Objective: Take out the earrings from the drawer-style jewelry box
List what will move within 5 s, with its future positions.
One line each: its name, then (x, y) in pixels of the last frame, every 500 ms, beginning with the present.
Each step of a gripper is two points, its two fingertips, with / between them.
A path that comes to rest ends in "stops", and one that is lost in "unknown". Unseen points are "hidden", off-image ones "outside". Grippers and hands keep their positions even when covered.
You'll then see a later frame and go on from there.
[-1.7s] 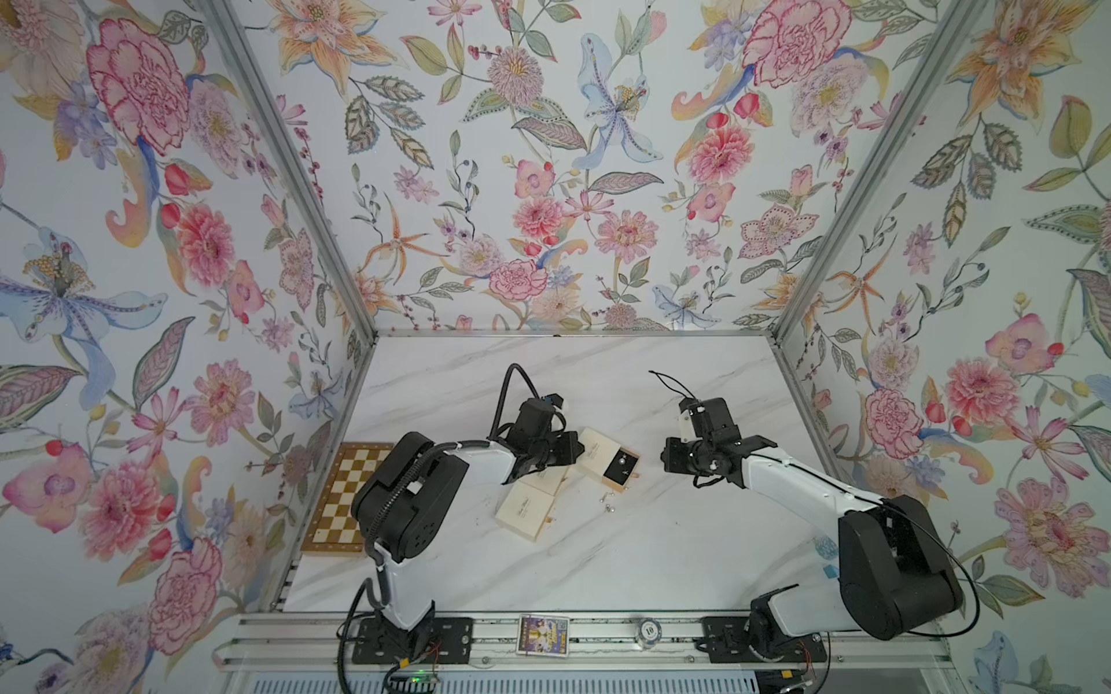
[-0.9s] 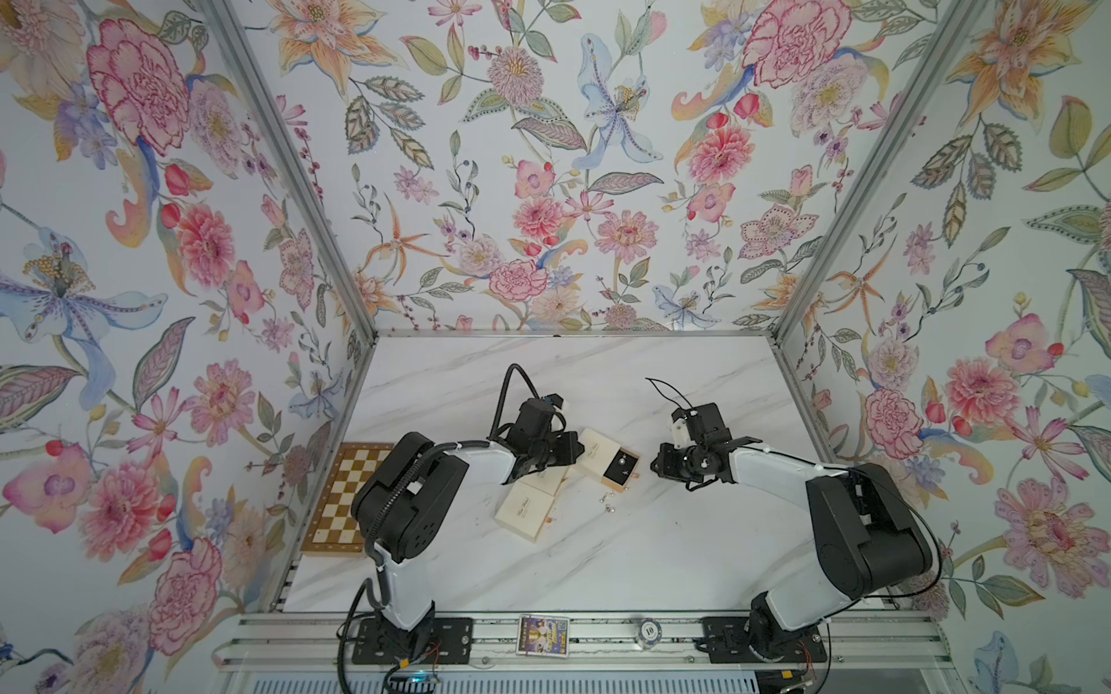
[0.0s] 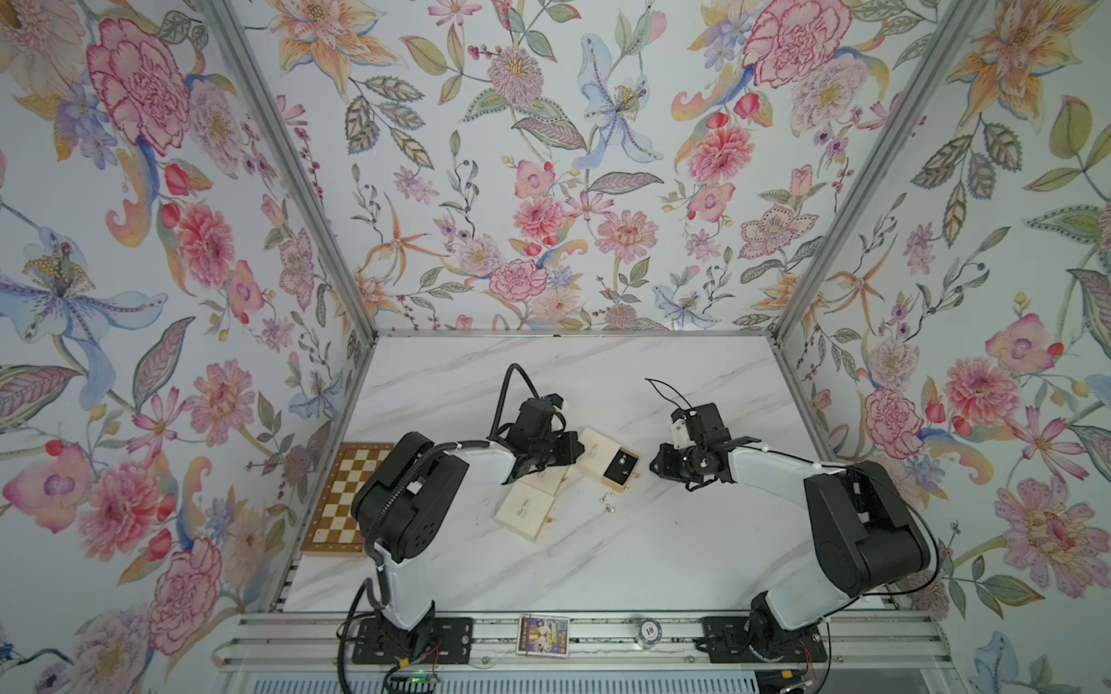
robot's right gripper: (650, 467)/(658, 469) (625, 444)/(633, 444) (614, 458)/(623, 456) (615, 458)/(624, 457) (616, 461)/(625, 460) (616, 461)/(625, 460) (617, 461)/(624, 460) (618, 461)/(623, 460) (619, 457)/(624, 457) (623, 454)/(628, 453) (664, 455)/(669, 455)

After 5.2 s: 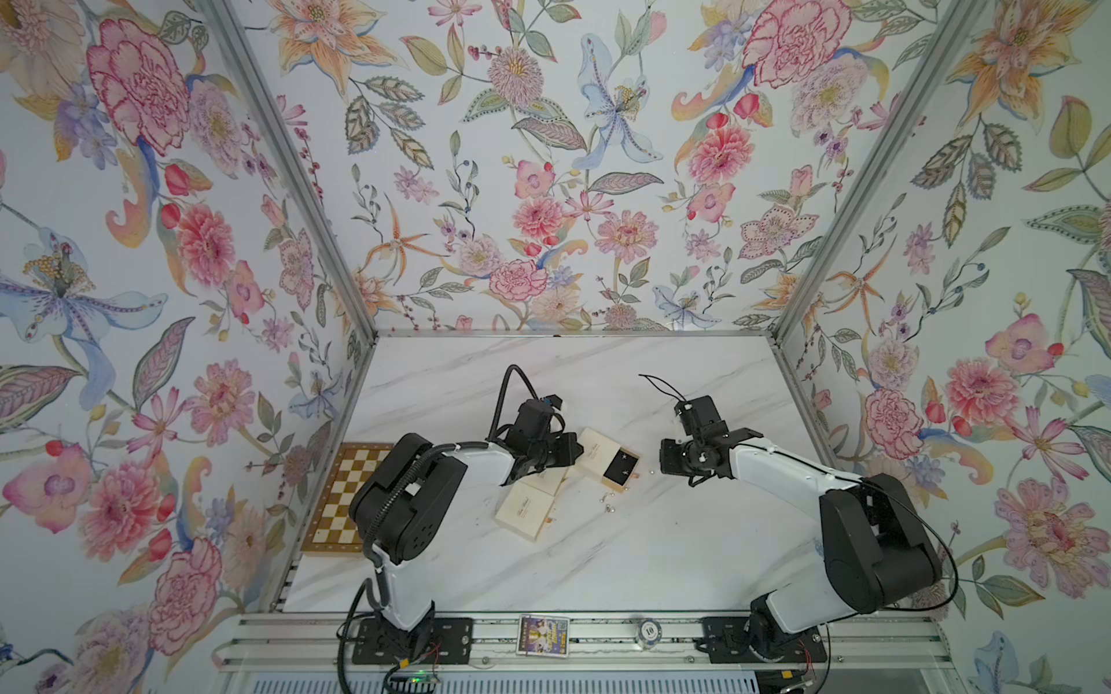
robot's left gripper: (581, 449)/(582, 449) (581, 449)/(581, 449) (580, 450)/(581, 449) (589, 415)/(589, 415) (577, 430)/(578, 430) (576, 437)/(576, 437) (576, 437)/(577, 437) (576, 438)/(576, 438) (575, 437)/(575, 437) (564, 420)/(564, 420) (561, 430)/(562, 430)
robot's right gripper: (662, 462)/(667, 462) (656, 466)/(663, 467) (654, 463)/(663, 464) (642, 459)/(649, 459) (634, 476)/(640, 475) (632, 478)/(637, 477) (629, 474)/(634, 474) stops

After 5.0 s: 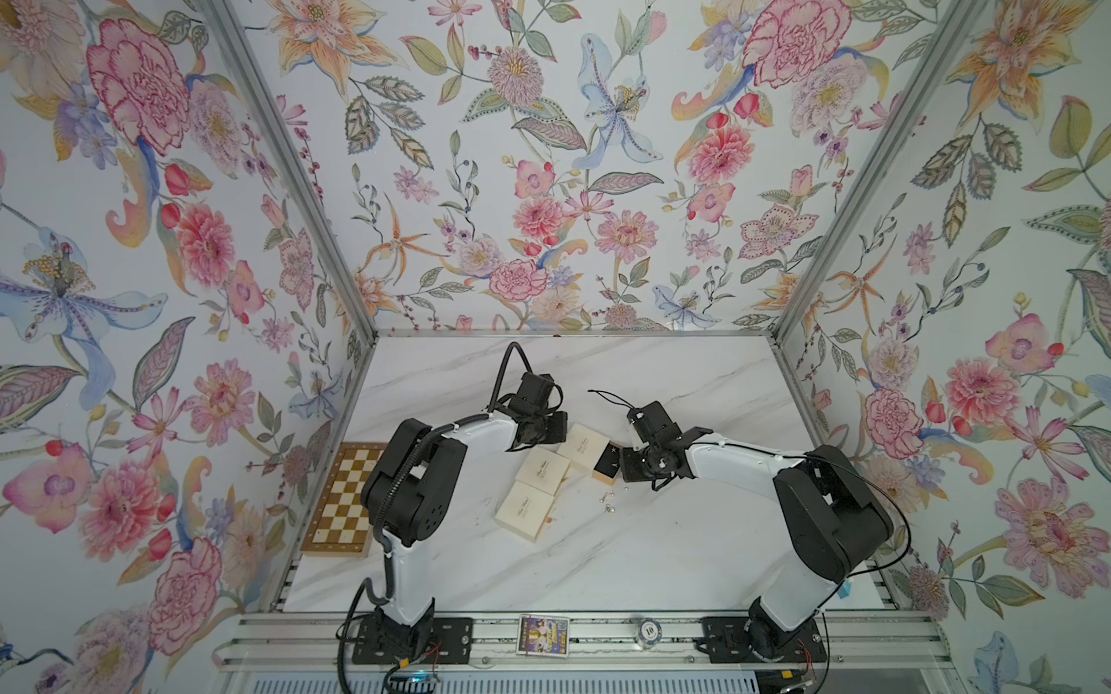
robot's left gripper: (561, 429)/(562, 429) (563, 431)/(564, 431) (568, 435)/(569, 435) (569, 435)/(569, 435) (562, 414)/(571, 414) (504, 400)/(537, 400) (438, 429)/(486, 428) (411, 436)/(459, 434) (395, 452)/(441, 445) (400, 434)/(445, 429) (396, 427)/(441, 420)
robot's right gripper: (622, 470)/(628, 470) (618, 468)/(623, 467) (609, 460)/(613, 460) (606, 460)/(611, 460) (622, 449)/(632, 448) (691, 435)/(710, 440) (752, 431)/(786, 446) (745, 433)/(786, 449) (730, 426)/(772, 437) stops

